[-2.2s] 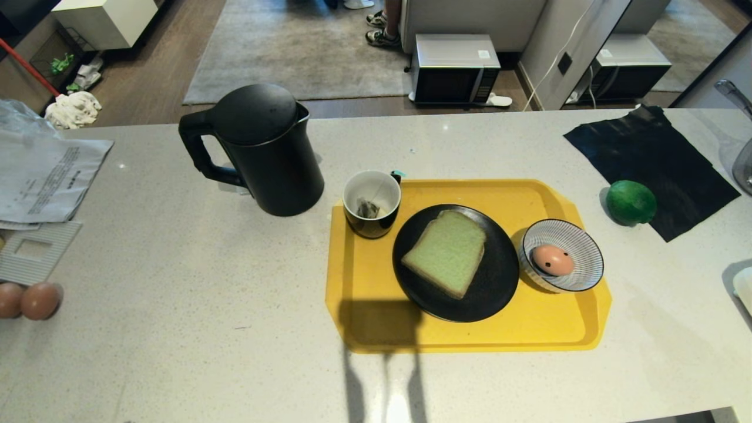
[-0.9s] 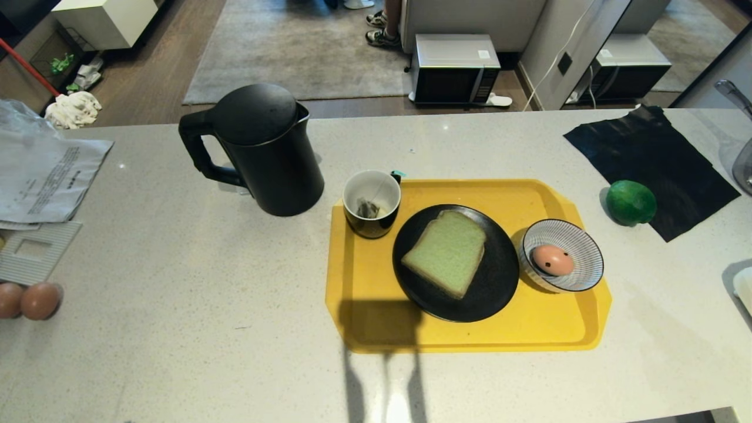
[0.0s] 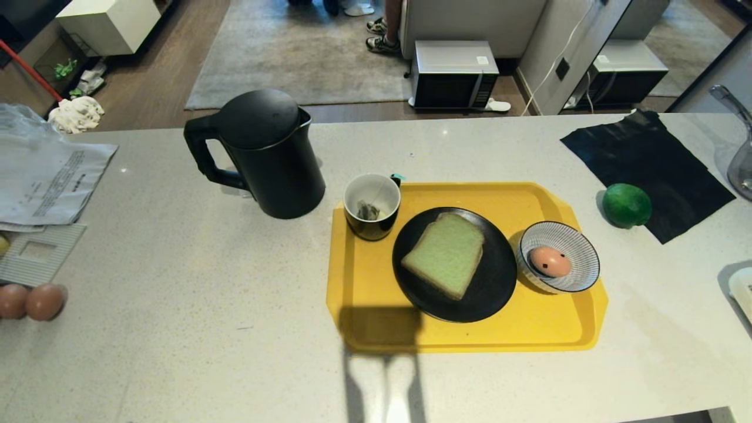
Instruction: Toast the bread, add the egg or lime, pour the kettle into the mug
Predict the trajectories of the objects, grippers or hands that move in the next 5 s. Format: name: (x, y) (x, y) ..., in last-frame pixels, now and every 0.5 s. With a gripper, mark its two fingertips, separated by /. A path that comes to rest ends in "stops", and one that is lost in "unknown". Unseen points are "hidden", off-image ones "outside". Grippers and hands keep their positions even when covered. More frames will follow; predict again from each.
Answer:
robot's right gripper: outside outside outside outside outside outside outside outside outside outside/(559, 422) (534, 406)/(534, 405)

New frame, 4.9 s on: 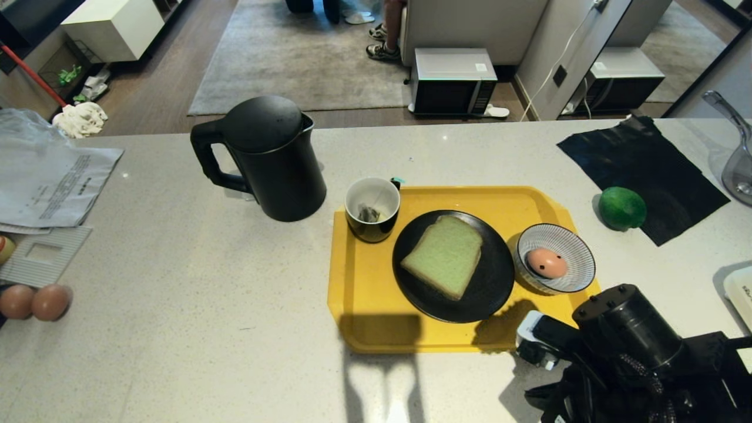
yellow tray: (464, 269) (464, 269) (464, 269) (464, 269) (464, 268) (461, 261) (458, 255) (455, 249) (454, 245) stops
dark mug with tea bag: (372, 209) (372, 209) (372, 209) (372, 209) (372, 209) (371, 204) (369, 199) (368, 195) stops
black plate: (454, 266) (454, 266) (454, 266) (454, 266) (453, 265) (451, 257) (449, 250) (447, 244) (446, 240) stops
slice of bread: (444, 256) (444, 256) (444, 256) (444, 256) (444, 255) (442, 248) (440, 241) (438, 235) stops
patterned bowl: (555, 258) (555, 258) (555, 258) (555, 258) (554, 257) (550, 248) (546, 239) (542, 231) (541, 228) stops
brown egg with black dots: (546, 262) (546, 262) (546, 262) (546, 262) (546, 261) (542, 252) (538, 243) (535, 236) (533, 233) stops
robot's right gripper: (537, 407)/(537, 406) (514, 393)/(514, 392) (500, 385)/(500, 384) (496, 377)/(497, 376) (489, 363)/(490, 363) (485, 356)/(486, 355) (474, 344)/(475, 343) (464, 332)/(464, 331) (457, 327)/(457, 326) (475, 331)/(476, 330) (562, 325)/(562, 324)

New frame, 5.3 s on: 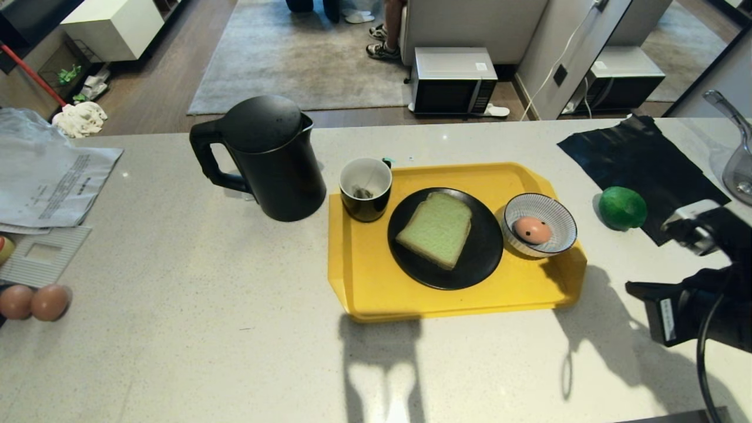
robot's right gripper: (630, 295)/(632, 295) outside outside outside outside outside outside outside outside stops

